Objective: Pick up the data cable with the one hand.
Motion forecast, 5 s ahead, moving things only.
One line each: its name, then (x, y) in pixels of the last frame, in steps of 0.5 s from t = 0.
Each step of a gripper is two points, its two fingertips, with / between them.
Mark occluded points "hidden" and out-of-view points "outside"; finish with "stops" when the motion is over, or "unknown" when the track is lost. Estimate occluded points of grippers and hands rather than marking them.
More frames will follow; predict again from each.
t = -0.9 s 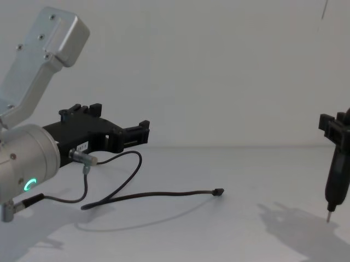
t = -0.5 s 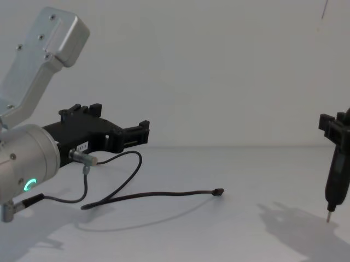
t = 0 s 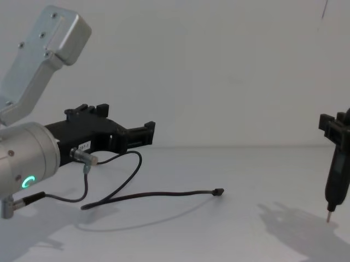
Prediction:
black data cable: (127, 183) (127, 183) (127, 183) (127, 183) (127, 183) (127, 183) (127, 182) (132, 178) (130, 171) (126, 168) (121, 165)
black voltage tester pen: (340, 165) (340, 165) (340, 165) (340, 165) (340, 165) (340, 165) (340, 165) (340, 165) (340, 165) (329, 127) (317, 88)
left gripper: (151, 128)/(104, 110) (162, 141)/(121, 120) (167, 164)/(131, 140) (171, 187)/(141, 160) (174, 205)/(151, 177) (170, 199)/(157, 183) (166, 194)/(163, 188) (165, 175)/(162, 170) (139, 153)/(137, 148) (131, 148)/(129, 142) (122, 142)/(120, 136)
right gripper: (324, 122)/(341, 119) (324, 122)/(341, 119) (324, 122)/(341, 119) (324, 122)/(341, 119) (324, 122)/(341, 119) (324, 122)/(341, 119) (324, 122)/(341, 119) (324, 122)/(341, 119) (324, 122)/(341, 119) (313, 84)/(331, 82) (301, 45)/(320, 44)

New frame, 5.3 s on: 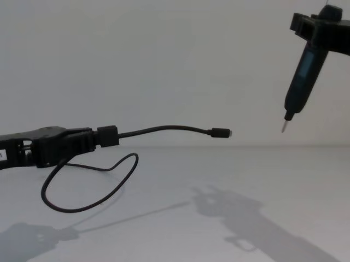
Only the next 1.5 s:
black voltage tester pen: (311, 65) (288, 62) (267, 62) (258, 70)
right gripper: (295, 22)/(314, 22) (273, 18)/(293, 18) (254, 16)/(275, 18) (244, 25)/(264, 27)

